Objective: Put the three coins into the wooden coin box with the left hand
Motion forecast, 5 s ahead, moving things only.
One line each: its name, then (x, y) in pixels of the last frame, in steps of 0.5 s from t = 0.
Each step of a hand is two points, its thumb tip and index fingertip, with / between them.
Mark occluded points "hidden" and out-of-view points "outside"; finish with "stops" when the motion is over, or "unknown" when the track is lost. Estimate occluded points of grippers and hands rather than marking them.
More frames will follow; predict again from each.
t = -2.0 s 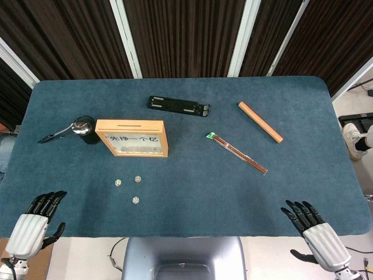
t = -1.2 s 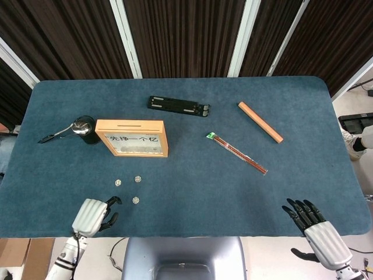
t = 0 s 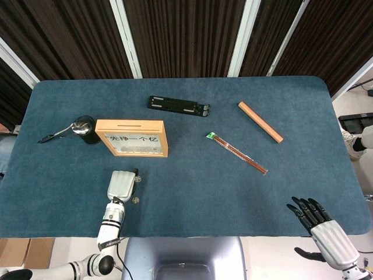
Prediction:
silver coin: (138, 179) (138, 179) (138, 179) (138, 179) (138, 179) (138, 178) (138, 178) (138, 177) (138, 173) (118, 138) (120, 119)
left robot hand: (135, 184)/(137, 174) (134, 184)/(137, 176) (136, 184)/(138, 176) (136, 183)/(138, 176) (137, 182)/(138, 176) (137, 181)/(139, 176) (137, 180)/(138, 176) (137, 179)/(138, 175) (138, 175)/(138, 171) (118, 139)/(118, 136) (119, 121)/(119, 117)
right robot hand: (295, 249)/(287, 205) (295, 249)/(287, 205) (295, 249)/(288, 205) (295, 249)/(288, 205) (296, 249)/(289, 205) (296, 249)/(289, 204) (296, 249)/(289, 204) (296, 249)/(289, 204) (296, 248)/(289, 204) (297, 248)/(290, 204) (300, 247)/(294, 202)

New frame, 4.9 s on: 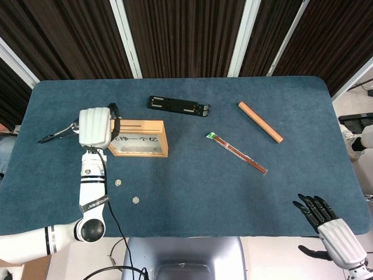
silver coin: (119, 118) (126, 123) (128, 125) hidden hidden hidden hidden hidden hidden hidden hidden
left robot hand: (118, 120)/(118, 116) (125, 125)/(125, 121) (127, 126)/(127, 123) (131, 139)/(133, 124) (138, 192)/(142, 181) (135, 217)/(139, 208) (139, 211)/(143, 201) (138, 206)/(142, 197) (136, 206)/(139, 197) (134, 206)/(136, 197) (133, 206)/(135, 197)

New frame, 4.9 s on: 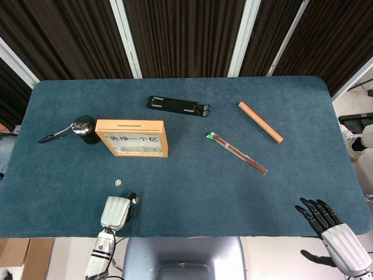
silver coin: (136, 200) (136, 200) (136, 200) (135, 200) (133, 200) (133, 199) (133, 197) (132, 151) (130, 122) (128, 120) (130, 124)
left robot hand: (132, 206)/(135, 197) (134, 206)/(136, 198) (134, 205)/(137, 198) (134, 203)/(136, 197) (132, 202)/(134, 196) (132, 201)/(134, 196) (133, 199)/(134, 195) (131, 153)/(132, 149) (129, 123)/(129, 120) (126, 122)/(126, 118) (129, 126)/(129, 122)
right robot hand: (301, 251)/(295, 206) (301, 251)/(295, 206) (301, 251)/(296, 206) (301, 251)/(296, 206) (301, 251)/(295, 206) (301, 251)/(295, 206) (301, 250)/(295, 205) (303, 247)/(299, 202) (305, 246)/(302, 200) stops

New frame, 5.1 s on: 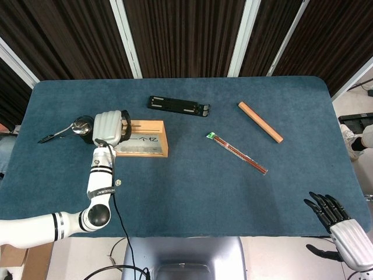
left robot hand: (129, 127)/(129, 123) (131, 127)/(133, 119) (115, 180)/(120, 171) (115, 192)/(118, 183) (115, 196)/(118, 187) (118, 191)/(120, 183) (119, 189)/(121, 181) (118, 188)/(120, 180) stops
right robot hand: (307, 246)/(304, 200) (307, 246)/(304, 200) (302, 250)/(298, 205) (300, 251)/(295, 206) (300, 251)/(293, 206) (301, 251)/(294, 206) (301, 251)/(295, 205) stops

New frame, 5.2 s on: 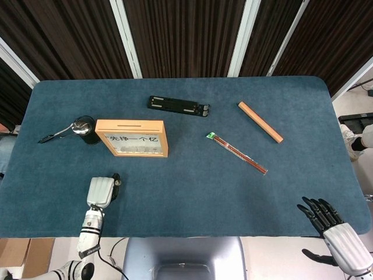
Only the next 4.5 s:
silver coin: (118, 183) (117, 183) (116, 182) (117, 180) (117, 159) (119, 128) (127, 121) (130, 123) (131, 126) hidden
left robot hand: (118, 185)/(119, 179) (117, 185)/(118, 180) (116, 183)/(117, 179) (117, 182)/(117, 178) (116, 161)/(117, 157) (118, 130)/(119, 126) (126, 123)/(127, 119) (128, 125)/(129, 121) (130, 127)/(130, 124) (129, 127)/(131, 109)
right robot hand: (302, 250)/(297, 205) (302, 250)/(298, 205) (302, 250)/(298, 204) (302, 249)/(298, 204) (303, 248)/(298, 203) (304, 246)/(300, 201) (306, 246)/(304, 200) stops

